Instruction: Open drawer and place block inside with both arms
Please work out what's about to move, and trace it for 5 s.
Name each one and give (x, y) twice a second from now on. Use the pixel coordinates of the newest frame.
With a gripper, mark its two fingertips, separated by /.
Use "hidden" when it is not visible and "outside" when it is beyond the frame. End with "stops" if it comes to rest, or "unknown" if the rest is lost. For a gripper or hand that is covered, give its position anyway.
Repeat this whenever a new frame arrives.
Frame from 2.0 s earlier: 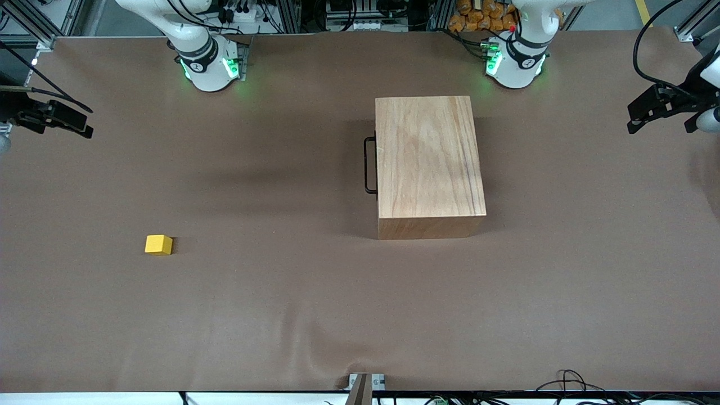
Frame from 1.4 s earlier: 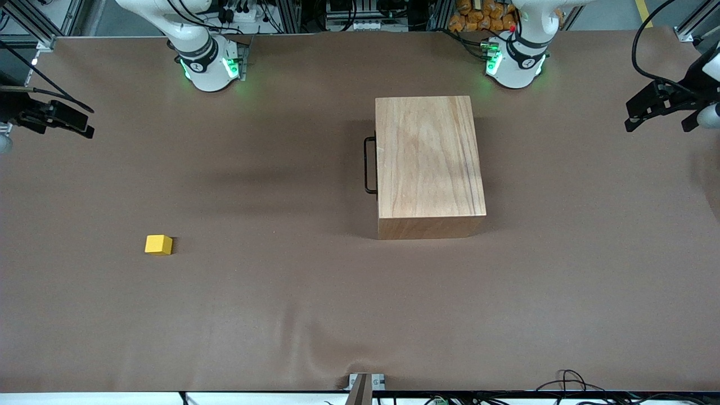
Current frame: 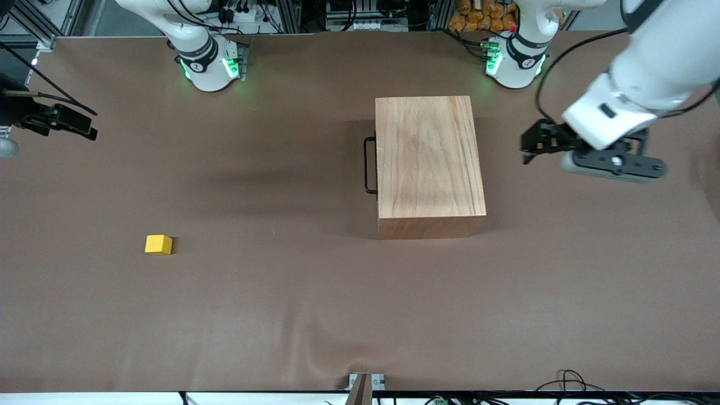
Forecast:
robot's left gripper: (527, 161)/(575, 168) (420, 176)/(463, 175) (375, 187)/(415, 182) (348, 183)/(386, 179) (337, 177)/(372, 173) (328, 180)/(361, 177) (336, 167)/(368, 164) stops
robot's right gripper: (51, 132)/(95, 135) (53, 133)/(96, 137) (51, 133)/(94, 138) (46, 134)/(90, 138) (45, 137)/(90, 141) (42, 145)/(87, 149) stops

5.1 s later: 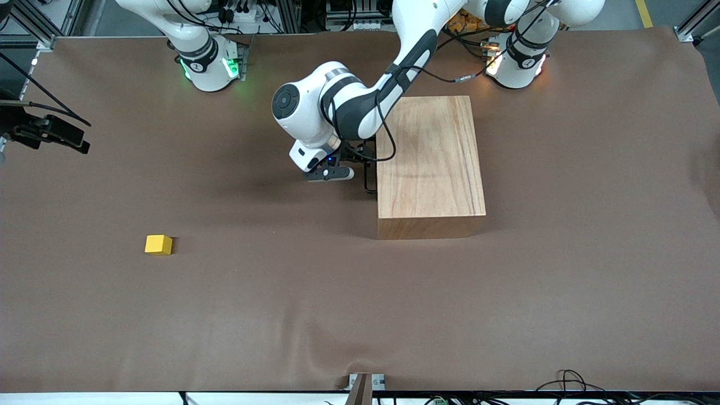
wooden drawer with black handle: (422, 165) (414, 165) (407, 165) (396, 165) (387, 166) (378, 166) stops
robot's left gripper: (338, 167)/(367, 164) (332, 167)/(361, 165) (322, 165)/(352, 165) (313, 161)/(342, 161) (303, 159)/(332, 161) (294, 156)/(324, 159) (285, 152)/(316, 157) (296, 150)/(332, 153) (391, 135)/(438, 139) (541, 152)/(594, 149) (687, 144)/outside
robot's right gripper: (42, 145)/(87, 149) (44, 147)/(89, 151) (45, 148)/(90, 152) (52, 159)/(96, 163) (79, 191)/(120, 193) (100, 207)/(140, 208) (125, 227)/(162, 227) (119, 238)/(155, 236) (123, 253)/(156, 251) (128, 255)/(160, 256) (133, 253)/(163, 255)

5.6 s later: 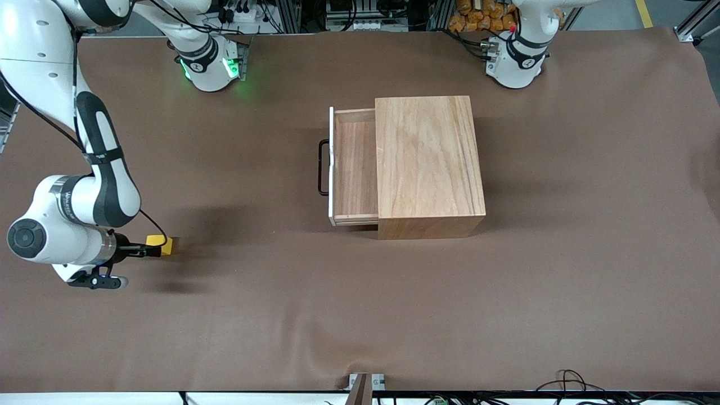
yellow block: (159, 244) (159, 244) (159, 244) (161, 244) (165, 245) (163, 250) (175, 249) (211, 227) (316, 165) (360, 141) (362, 146)
robot's left gripper: outside outside outside outside (711, 143)/outside (698, 136)/outside (686, 128)/outside (660, 121)/(711, 117) (639, 120)/(690, 119) (634, 121)/(685, 120) (631, 122)/(681, 121)
robot's right gripper: (127, 251)/(158, 253) (137, 247)/(166, 249) (140, 246)/(170, 244) (148, 244)/(176, 243) (159, 245)/(175, 245) (158, 246)/(175, 246) (156, 257)/(175, 254) (202, 229)/(222, 223) (306, 169)/(327, 165) (349, 145)/(368, 140) (346, 151)/(364, 148)

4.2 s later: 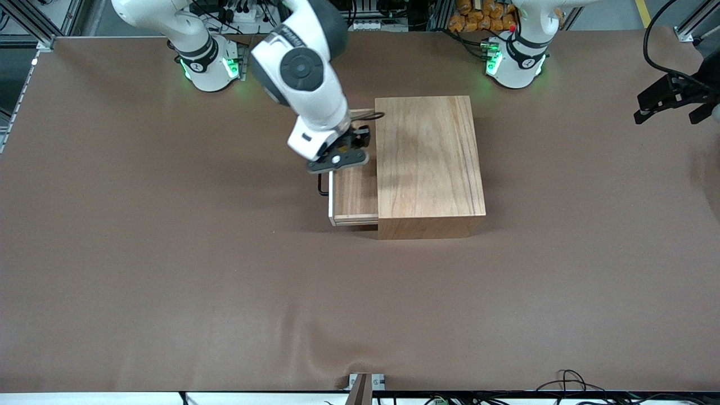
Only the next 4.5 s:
yellow block: (356, 142) (362, 141) (362, 150) (359, 156) stops
robot's right gripper: (336, 154)/(357, 150) (347, 147)/(366, 142) (348, 155)/(366, 152) (347, 159)/(365, 156) (338, 160)/(370, 156) (330, 162)/(363, 160) (292, 184)/(327, 183) (192, 205)/(228, 208) (104, 185)/(141, 187) (72, 155)/(112, 155)

